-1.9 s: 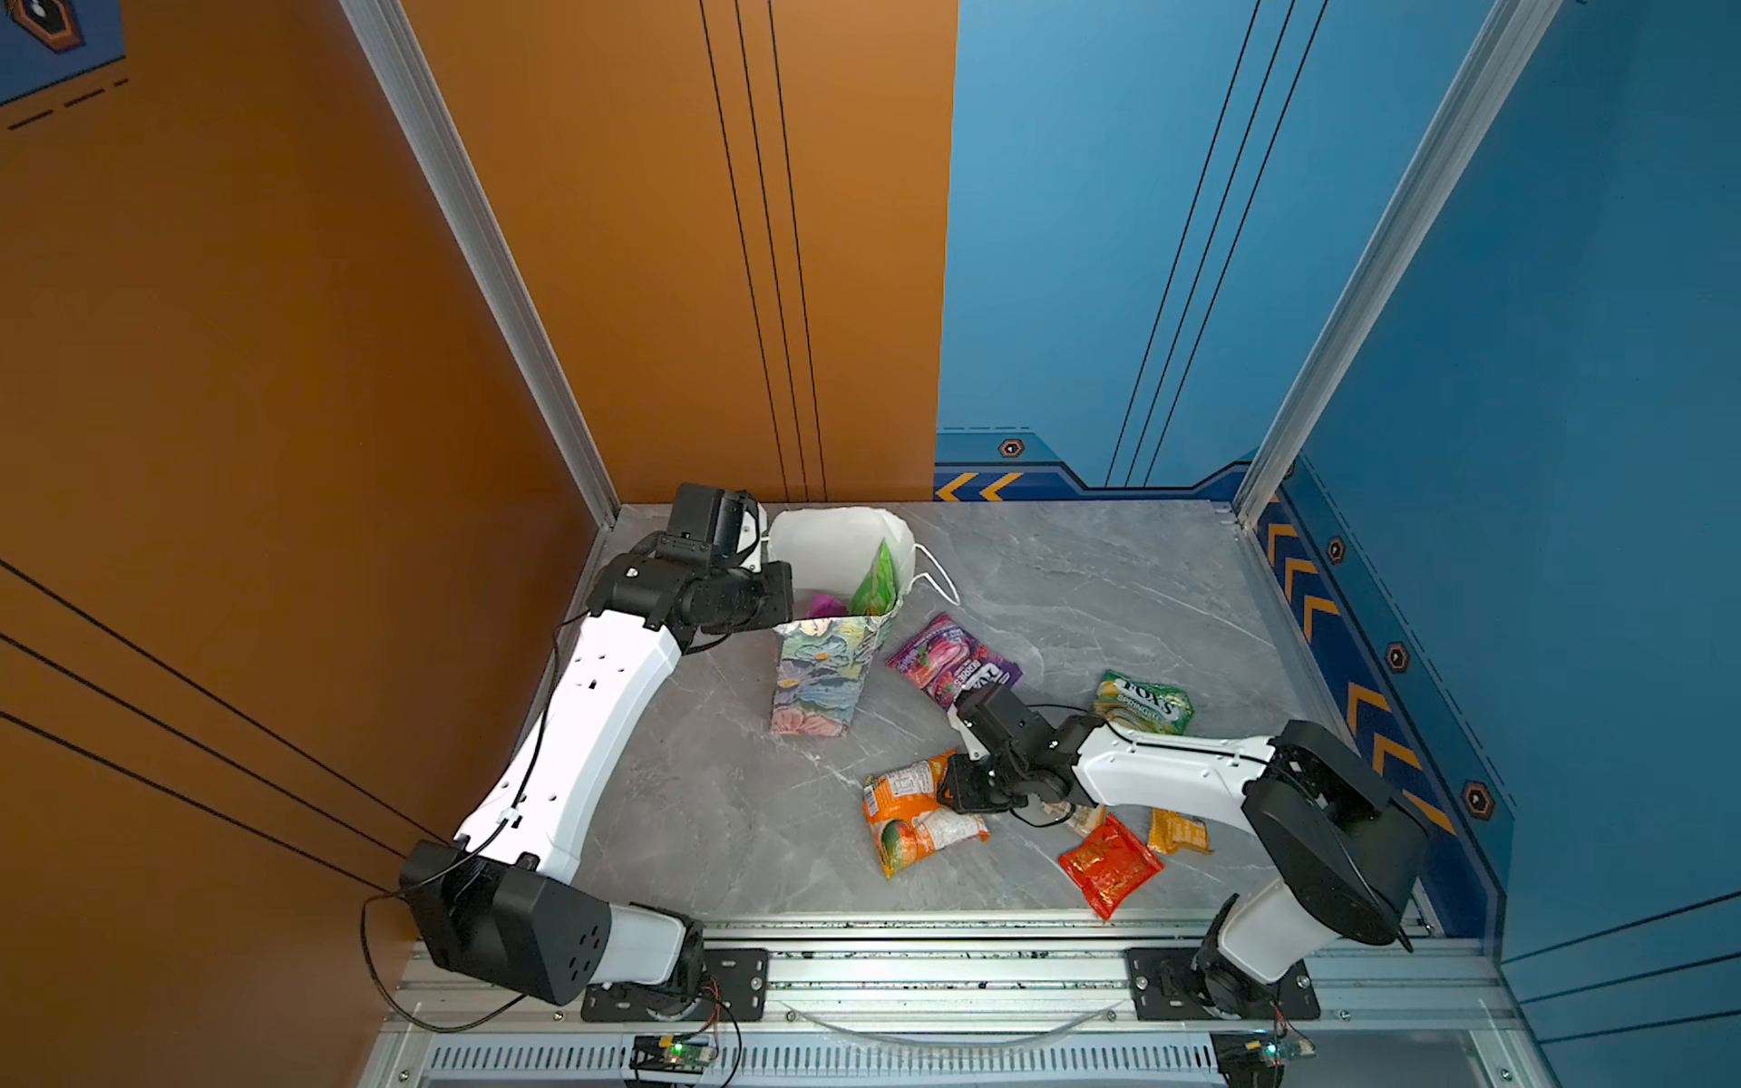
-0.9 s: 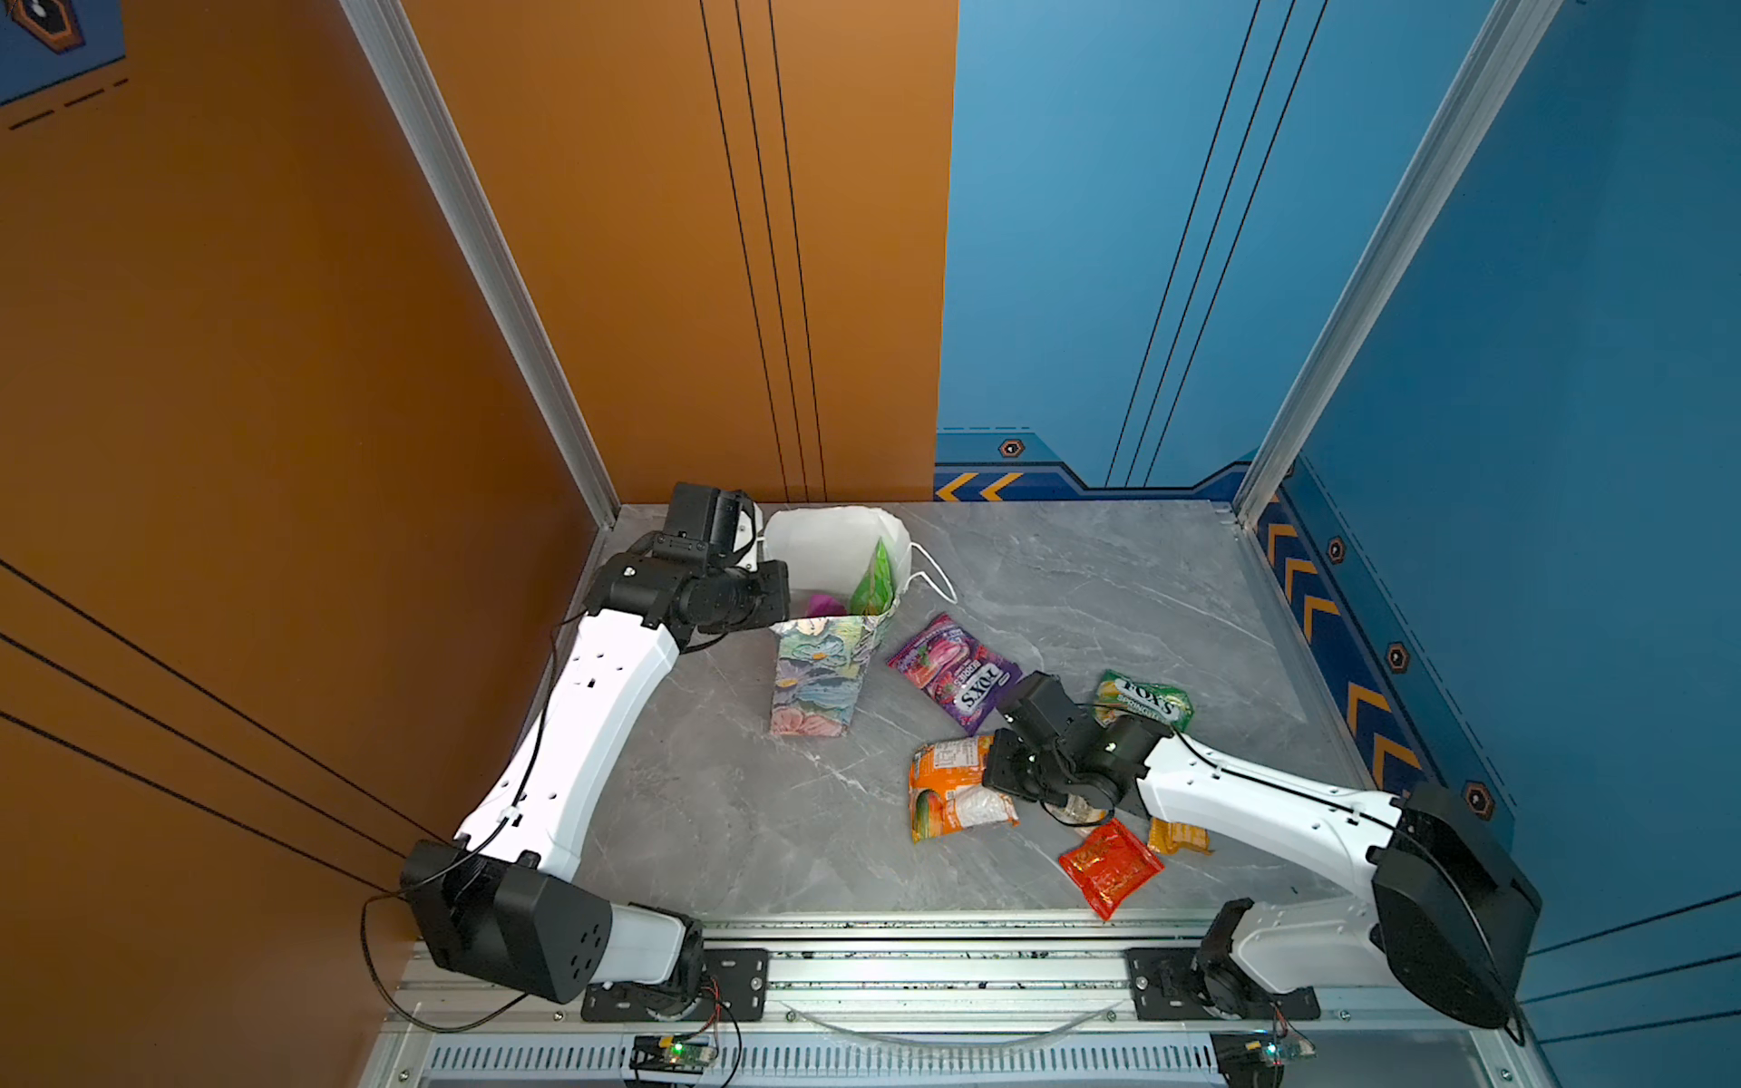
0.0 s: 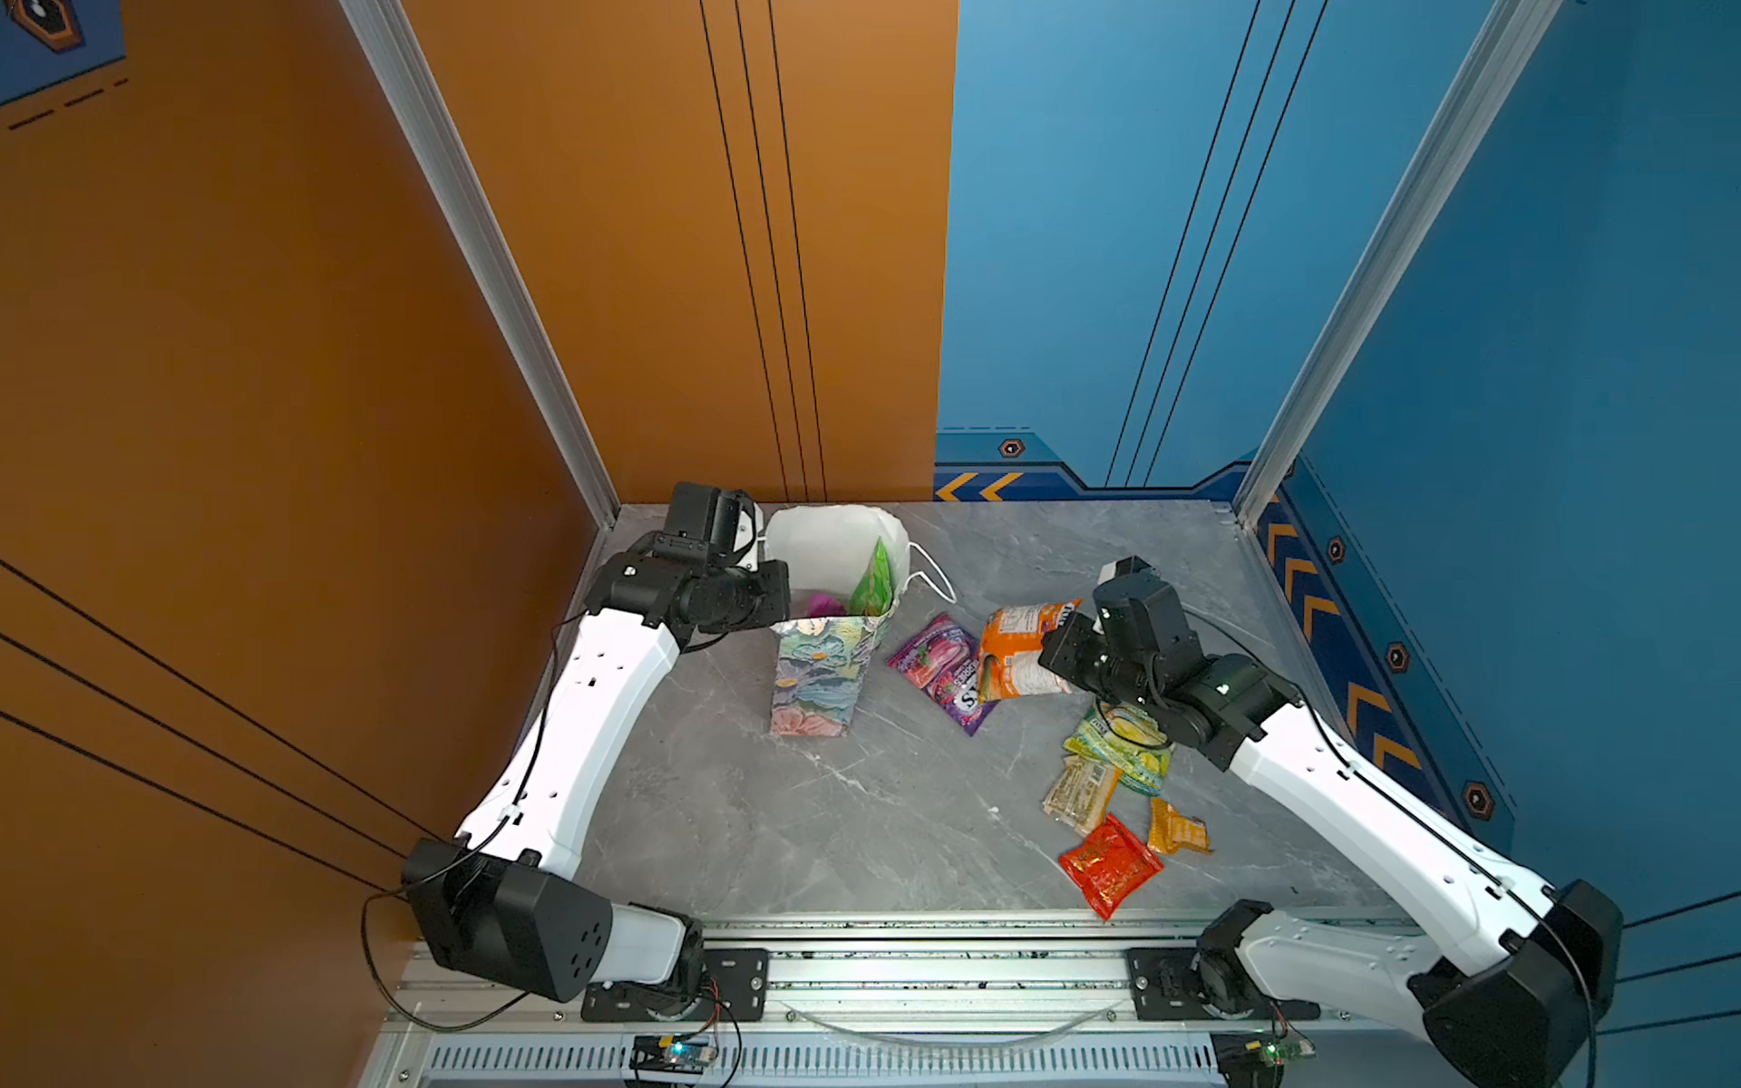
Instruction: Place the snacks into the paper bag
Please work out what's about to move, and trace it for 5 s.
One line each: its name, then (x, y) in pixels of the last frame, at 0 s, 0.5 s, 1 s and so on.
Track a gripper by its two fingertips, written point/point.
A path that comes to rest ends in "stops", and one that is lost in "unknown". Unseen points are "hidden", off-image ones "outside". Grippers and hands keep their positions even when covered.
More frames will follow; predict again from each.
orange and white snack packet: (1031, 650) (1029, 555) (968, 520) (910, 540) (881, 567) (863, 596) (855, 614) (849, 628) hidden hidden (843, 639)
robot's left gripper: (779, 600)/(781, 600) (792, 602)/(793, 602) (800, 604)/(802, 604) (805, 605)/(807, 605) (810, 606)/(812, 606) stops
robot's right gripper: (1045, 639)/(1046, 640) (1051, 542)/(1052, 543) (988, 503)/(990, 504) (921, 531)/(923, 531) (897, 554)/(898, 554) (868, 580)/(869, 580) (847, 590)/(848, 591) (837, 612)/(838, 613) (827, 619)/(829, 619) (816, 619)/(830, 623) (818, 616)/(853, 624)

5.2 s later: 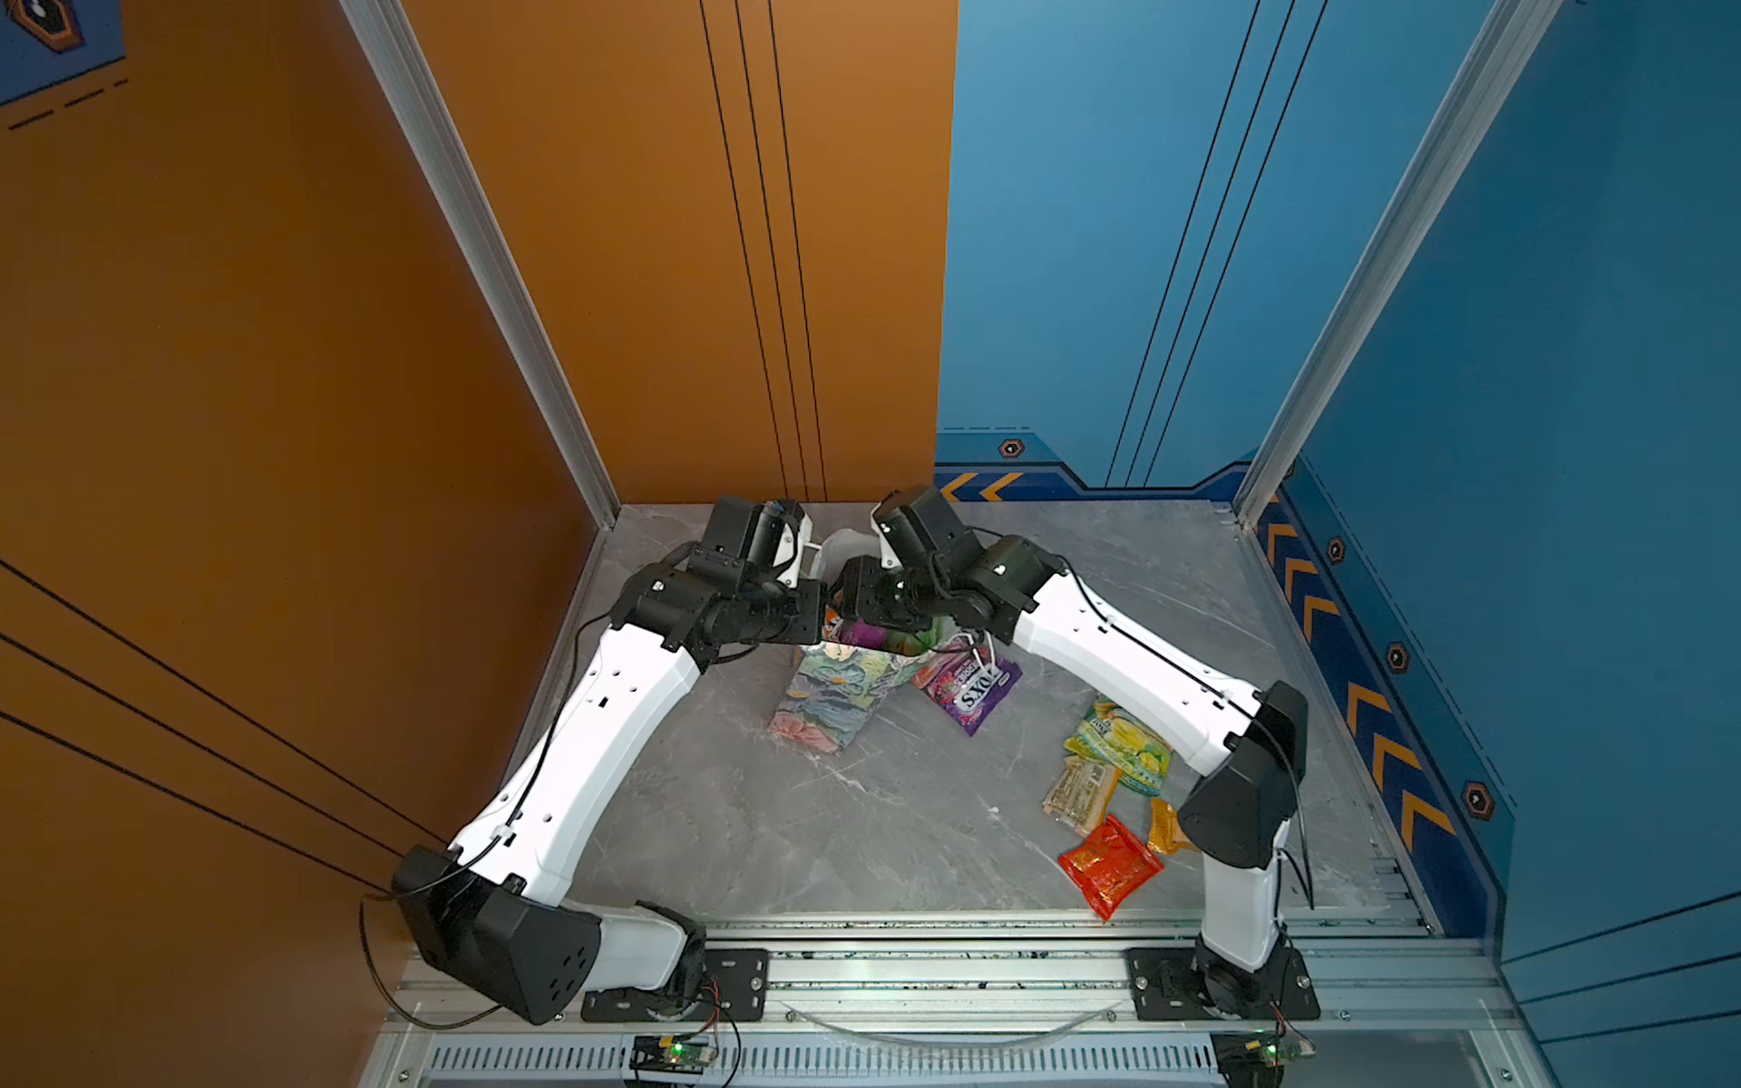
purple candy packet: (958, 675) (958, 675) (958, 675) (958, 675) (956, 675) (952, 675) (952, 672) (957, 675) (973, 677) (1003, 672) (1018, 669)
robot's right gripper: (829, 596)/(864, 605) (977, 524)/(1006, 538) (1089, 581)/(1119, 612) (1045, 661)/(1076, 699) (967, 675)/(1003, 702) (968, 690)/(997, 707) (981, 693)/(982, 694) (991, 697)/(992, 697) (1004, 690)/(1005, 690) (1022, 673)/(1024, 673) (1031, 669)/(1032, 670)

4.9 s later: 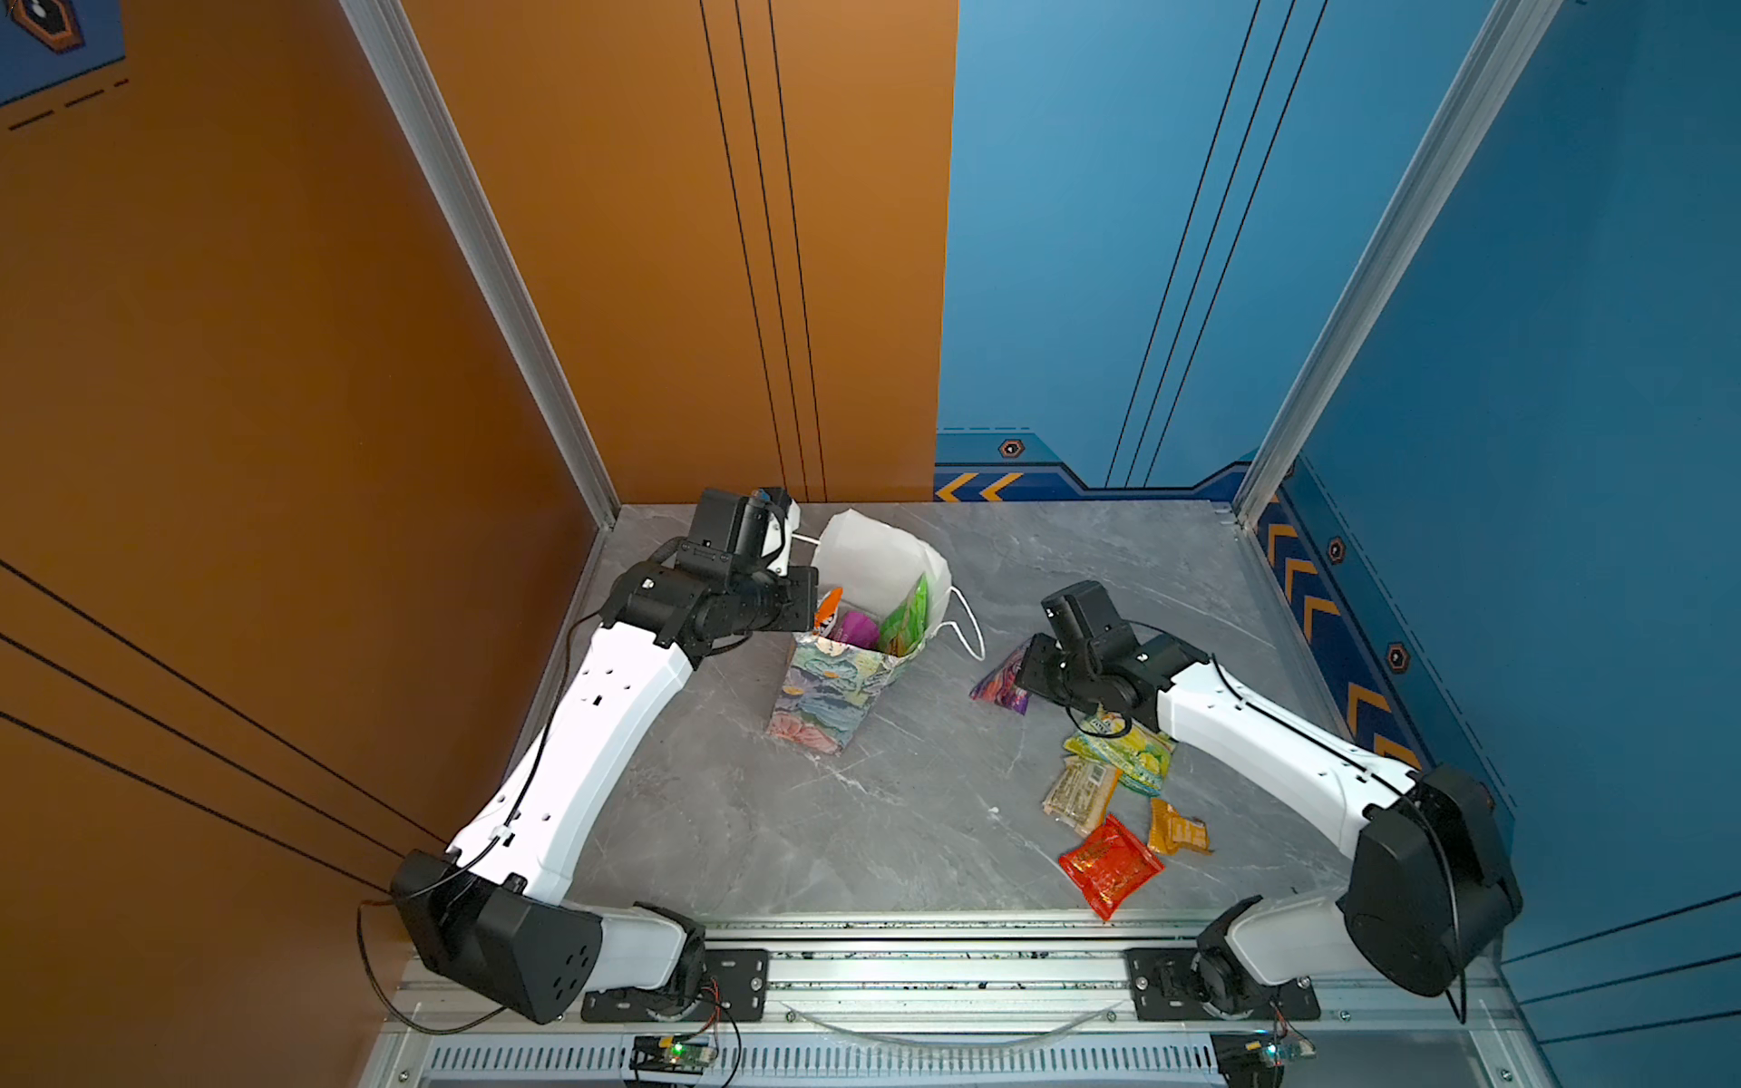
purple candy packet: (1015, 672) (1036, 647) (1053, 620) (1027, 565) (936, 536) (892, 563) (860, 596) (852, 598) (850, 605) (851, 615) (849, 620)
robot's right gripper: (1029, 673)/(1029, 673) (1047, 641)/(1048, 641) (1065, 617)/(1066, 618) (1057, 518)/(1058, 518) (947, 532)/(948, 532) (900, 554)/(902, 554) (870, 583)/(871, 583) (860, 583)/(861, 583) (844, 585)/(845, 585) (835, 588)/(837, 588) (833, 596)/(834, 595)

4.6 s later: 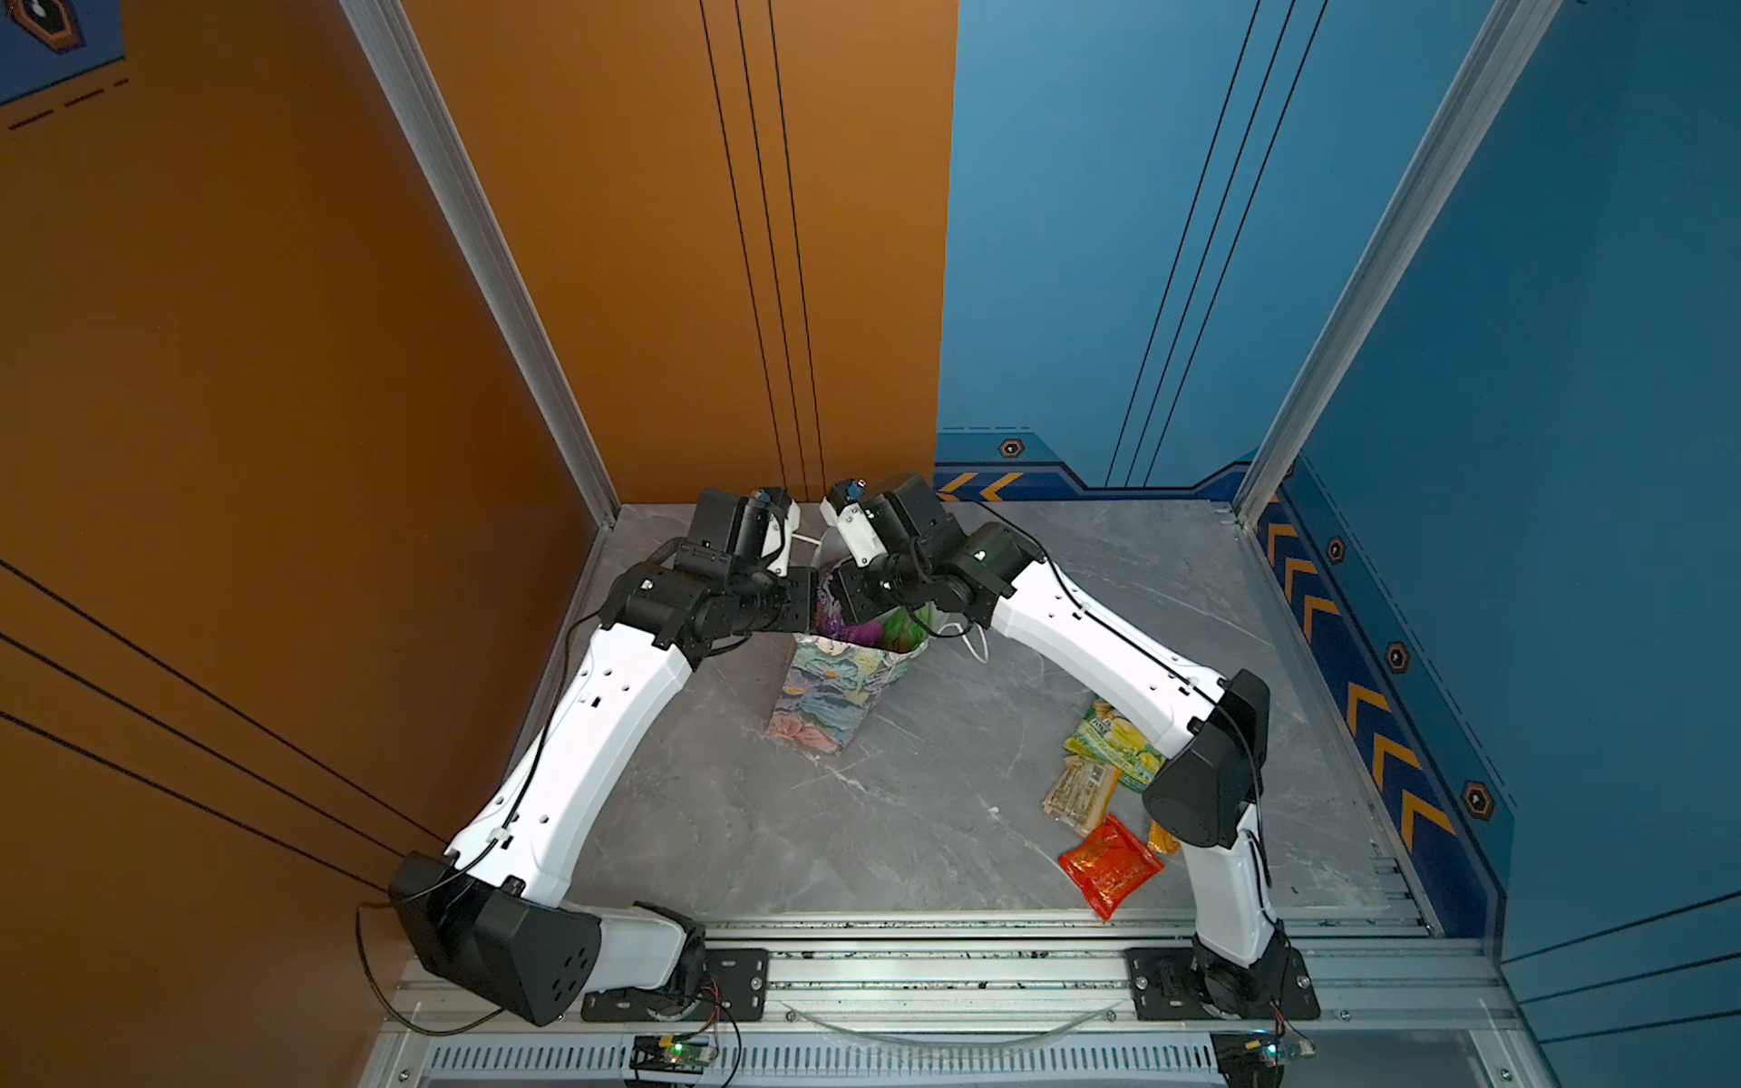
robot's right gripper: (833, 588)/(834, 588) (835, 602)/(836, 602) (835, 605)/(836, 605) (827, 604)/(840, 600) (827, 592)/(866, 579) (910, 564)/(956, 552) (1060, 580)/(1117, 584) (1176, 633)/(1237, 683) (1180, 682)/(1237, 735) (1146, 719)/(1202, 770) (1089, 715)/(1140, 764)

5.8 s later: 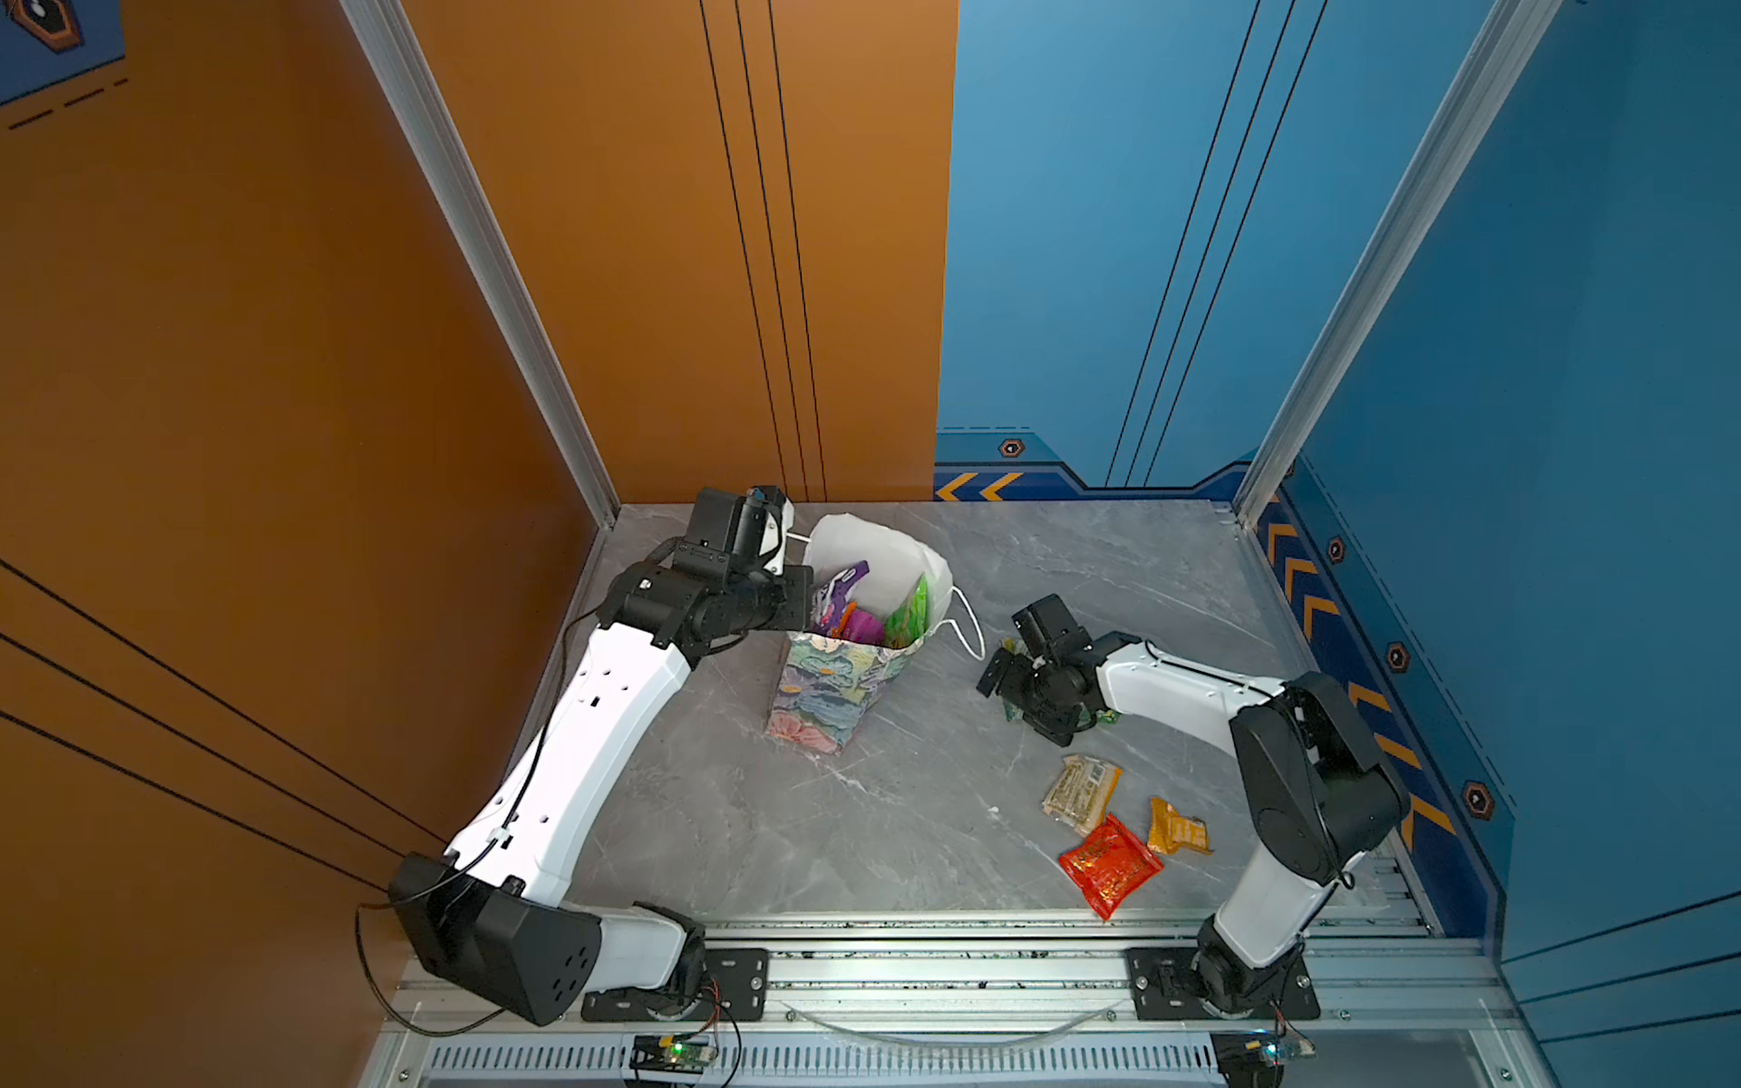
green and yellow candy packet: (1058, 683) (1060, 681) (1061, 680) (1061, 680) (1059, 680) (1055, 675) (1053, 675) (1069, 661) (1077, 614) (1075, 539) (1009, 507)
robot's right gripper: (982, 689)/(1035, 726) (1025, 649)/(1079, 687) (1105, 657)/(1167, 691) (1106, 682)/(1167, 712) (1079, 692)/(1121, 711) (1077, 693)/(1083, 696) (1082, 688)/(1086, 690) (1075, 656)/(1078, 658) (1076, 622)/(1079, 623) (1083, 540)/(1086, 542) (1020, 500)/(1023, 501)

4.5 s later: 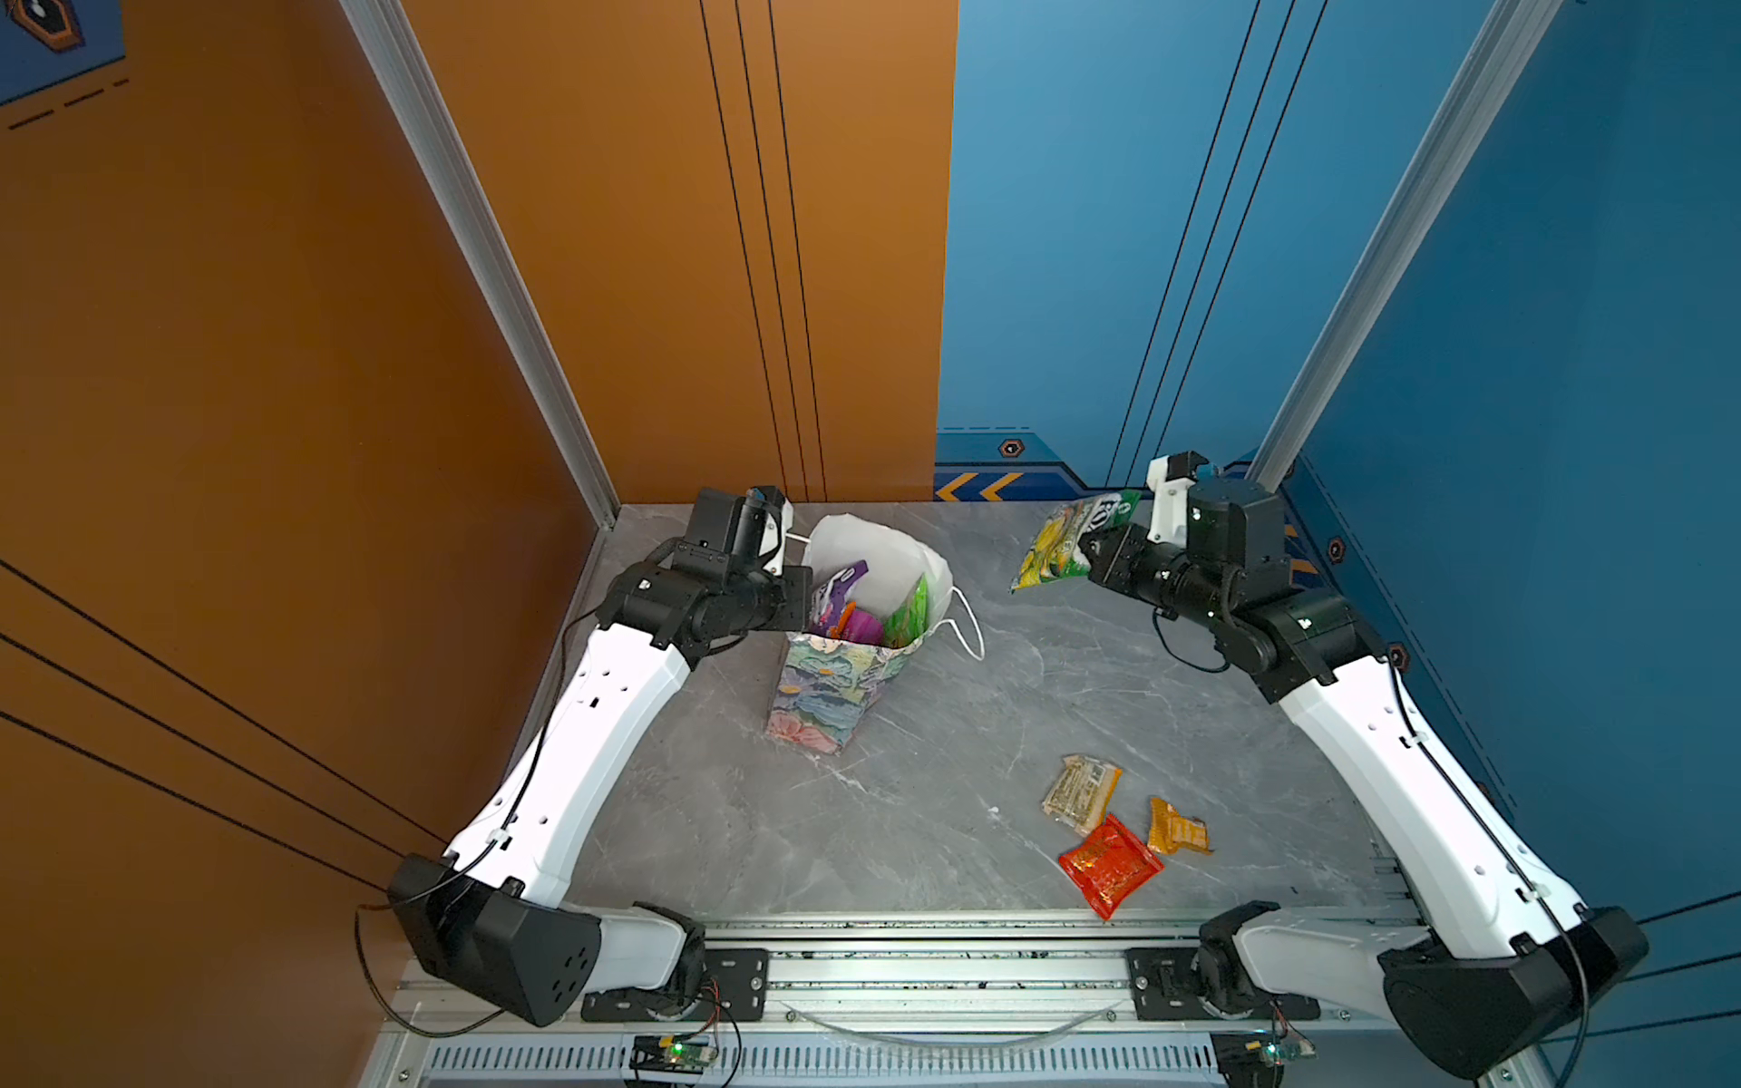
green and yellow candy packet: (1075, 539) (1009, 507) (935, 529) (889, 560) (857, 578) (845, 587) (839, 597) (834, 606) (832, 609) hidden hidden
robot's right gripper: (1083, 540)/(1086, 542) (1020, 500)/(1023, 501) (935, 532)/(938, 532) (890, 557)/(894, 556) (859, 574)/(862, 574) (830, 588)/(834, 588) (823, 607)/(826, 607) (816, 618)/(819, 618) (818, 610)/(821, 610) (809, 612)/(812, 612) (804, 615)/(807, 615)

